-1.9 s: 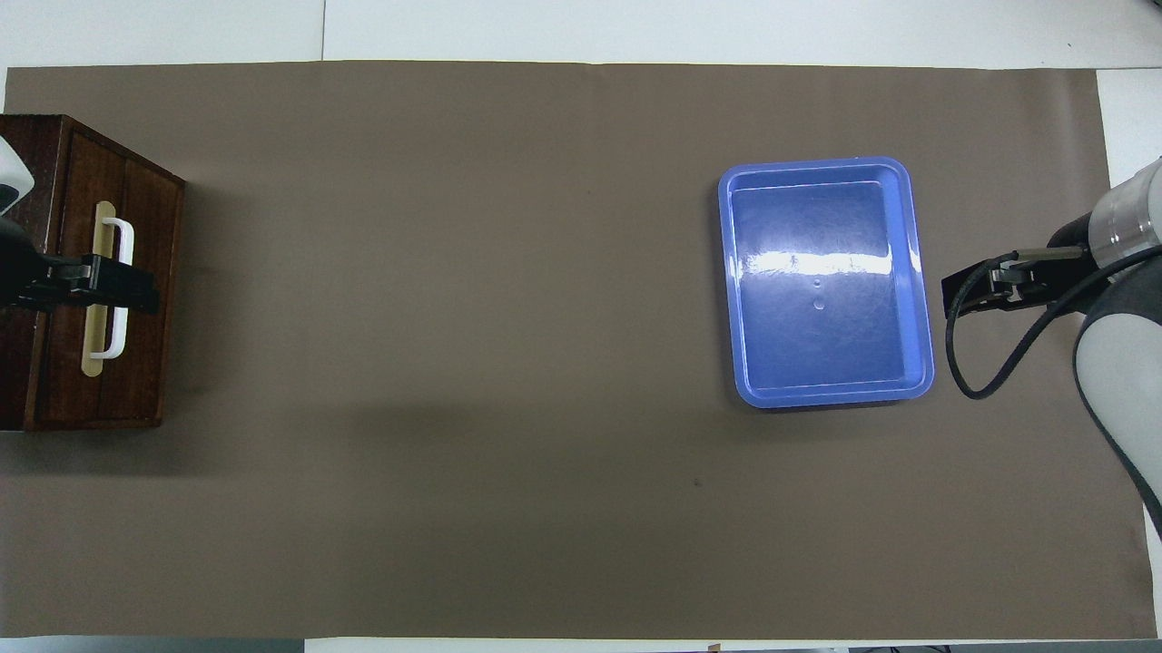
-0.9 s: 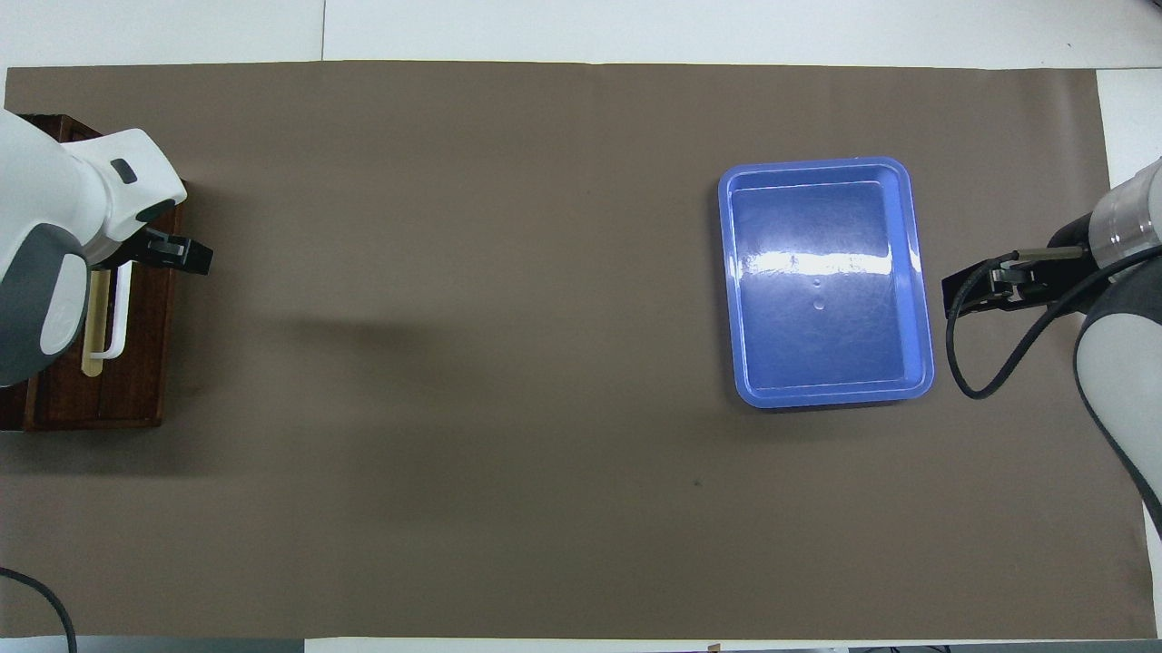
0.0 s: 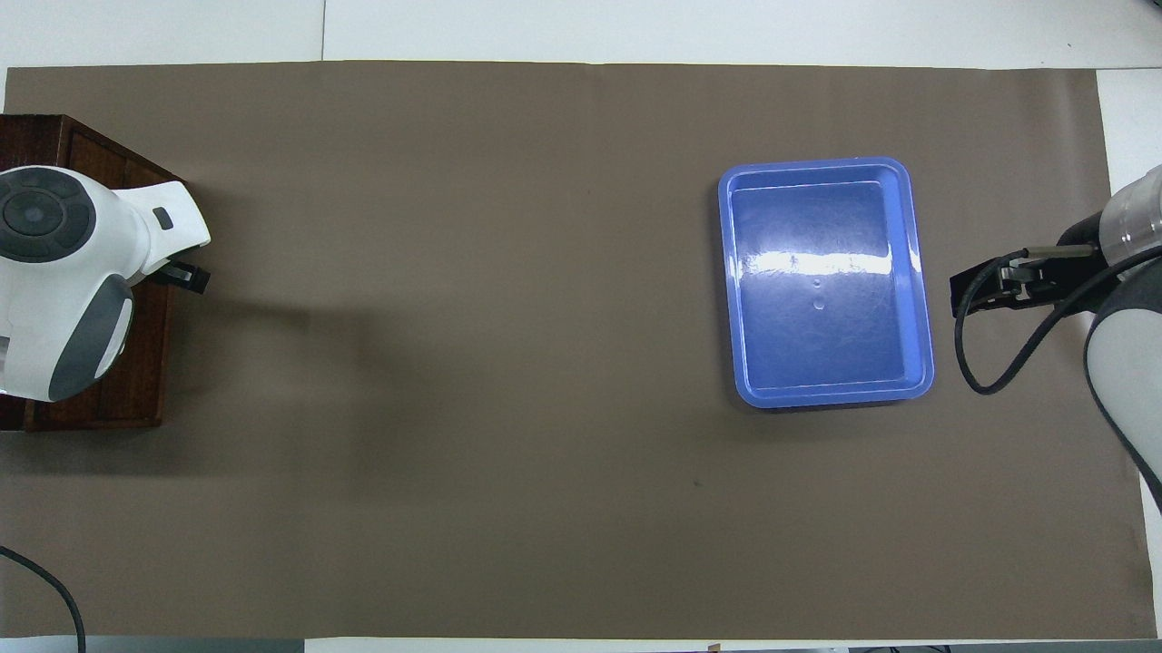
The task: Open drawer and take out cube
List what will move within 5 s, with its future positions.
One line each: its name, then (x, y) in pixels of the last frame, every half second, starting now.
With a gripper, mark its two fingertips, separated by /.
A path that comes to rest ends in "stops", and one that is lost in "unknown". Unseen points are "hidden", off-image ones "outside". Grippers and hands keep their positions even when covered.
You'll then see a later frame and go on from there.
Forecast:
wooden drawer with white handle: (102, 283) (106, 282) (119, 281) (136, 281) stops
yellow cube: hidden hidden hidden hidden hidden (145, 296) (145, 296) (145, 296) (145, 296) (143, 286) (183, 269)
robot's left gripper: (182, 276)/(102, 249) (230, 274)/(151, 255) (291, 264)/(214, 254) (318, 261)/(243, 259) (314, 238)/(234, 243) (185, 185)/(107, 225) (142, 217)/(90, 280) (134, 251)/(87, 315) (145, 249)/(111, 316) (145, 256)/(129, 296) (146, 231)/(126, 278)

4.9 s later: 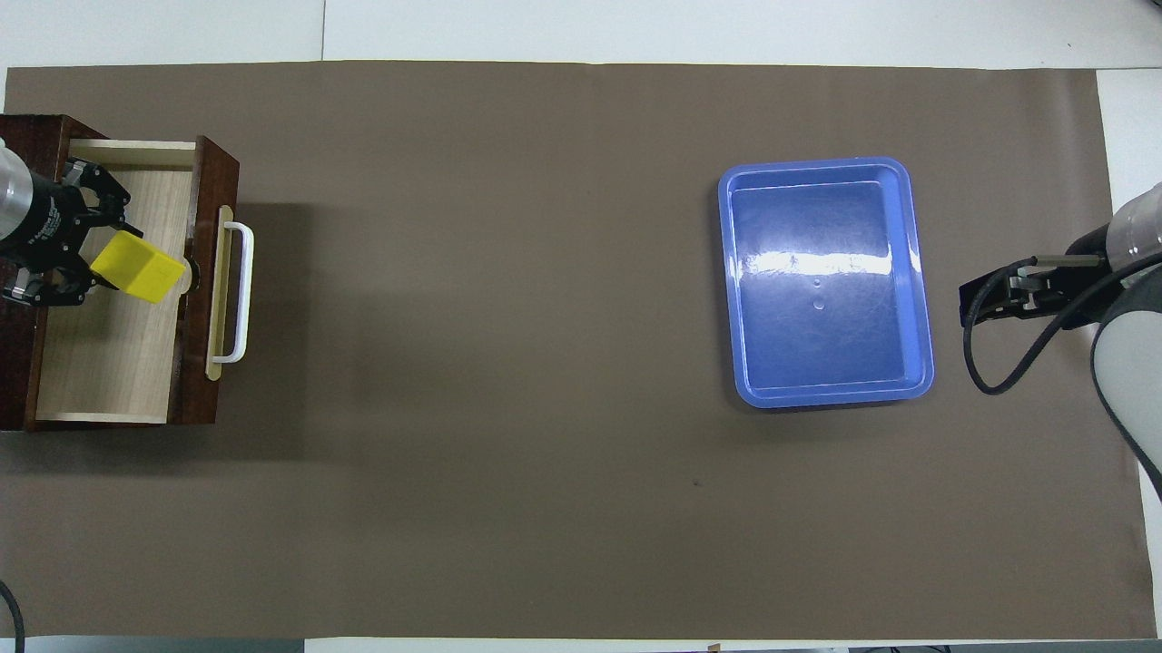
yellow cube: (138, 267) (311, 276) (427, 296) (471, 318) (486, 320) (487, 313) (487, 308) (489, 305) (510, 310) stops
robot's left gripper: (131, 236)/(111, 281) (285, 245)/(279, 296) (421, 275)/(424, 324) (443, 294)/(446, 342) (456, 293)/(460, 341) (454, 290)/(463, 336) (456, 286)/(466, 332) (454, 283)/(466, 327) (485, 290)/(494, 335) stops
robot's right gripper: (1063, 318)/(968, 315) (1038, 321)/(948, 293) (904, 318)/(854, 248) (763, 307)/(741, 231) (677, 328)/(666, 251) (644, 354)/(636, 278) (632, 342)/(632, 267) (596, 367)/(588, 290) (571, 359)/(560, 280) (566, 351)/(555, 274) (549, 356)/(539, 281)

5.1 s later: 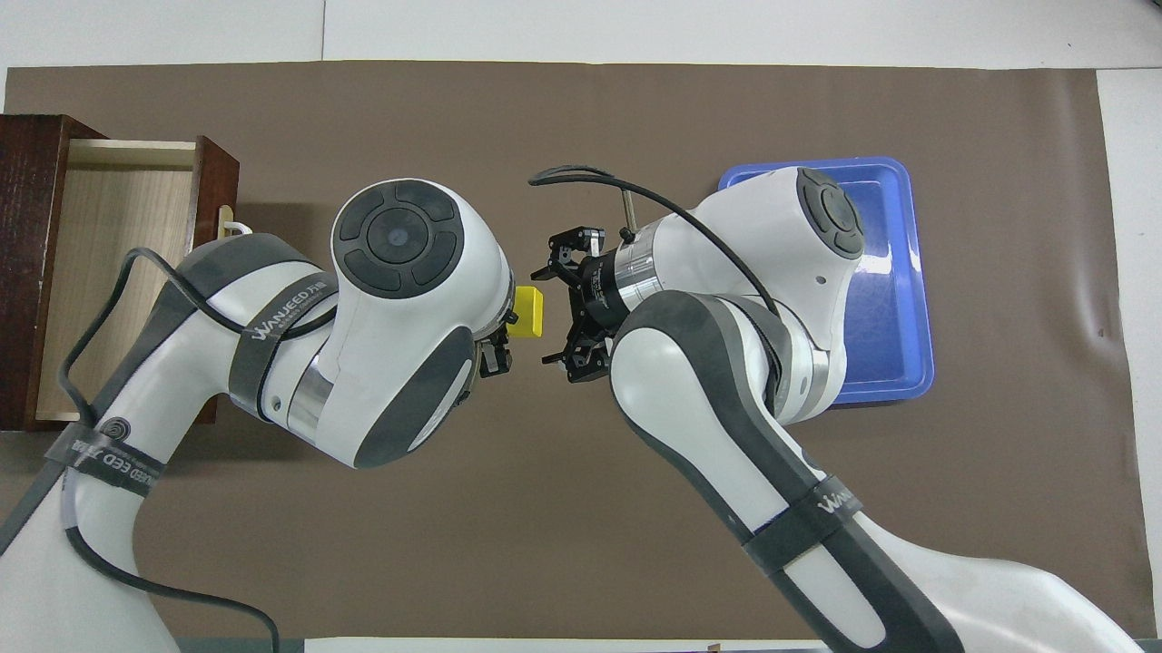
wooden drawer with white handle: (136, 281) (136, 281) (136, 281) (136, 281) (136, 281) (136, 281) (136, 281) (131, 281) (116, 282) (105, 283) (102, 283)
yellow cube: (517, 314) (517, 314) (518, 314) (519, 314) (520, 313) (585, 288) (802, 253) (846, 290) (833, 300) (823, 307) (821, 308)
robot's left gripper: (486, 290)/(497, 334) (486, 290)/(497, 334) (486, 290)/(497, 334) (486, 291)/(497, 336) (476, 277)/(493, 342) (376, 249)/(388, 322) (264, 239)/(260, 309) (220, 238)/(207, 308) (164, 237)/(148, 307) (126, 236)/(107, 307) (112, 238)/(90, 308)
robot's right gripper: (549, 356)/(538, 280) (542, 358)/(532, 286) (537, 353)/(530, 287) (534, 337)/(530, 292) (535, 338)/(531, 293) (601, 310)/(597, 266) (816, 275)/(810, 234) (857, 312)/(850, 275) (846, 324)/(840, 288) (832, 330)/(824, 291) (854, 320)/(840, 254)

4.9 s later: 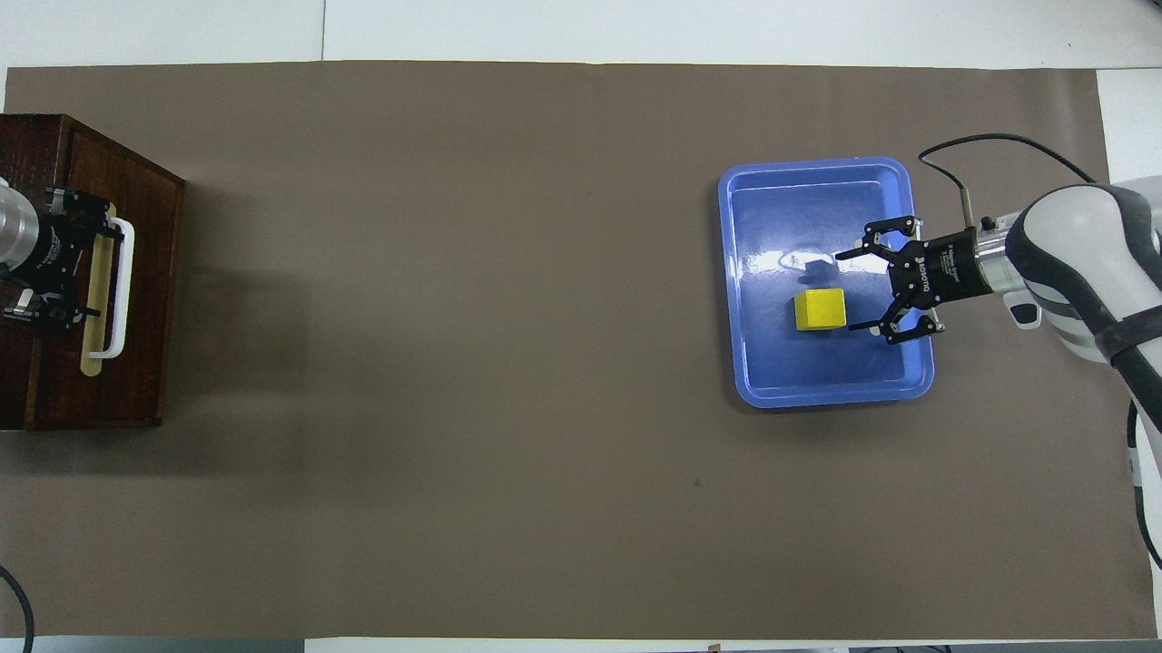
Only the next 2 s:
robot's left gripper: (111, 238)/(90, 308) (111, 237)/(87, 307) (113, 228)/(61, 299) (150, 273)/(63, 315) (157, 305)/(61, 327)
robot's right gripper: (850, 323)/(837, 259) (919, 318)/(883, 244) (1063, 327)/(977, 284) (1094, 322)/(996, 314) (1101, 319)/(1002, 319)

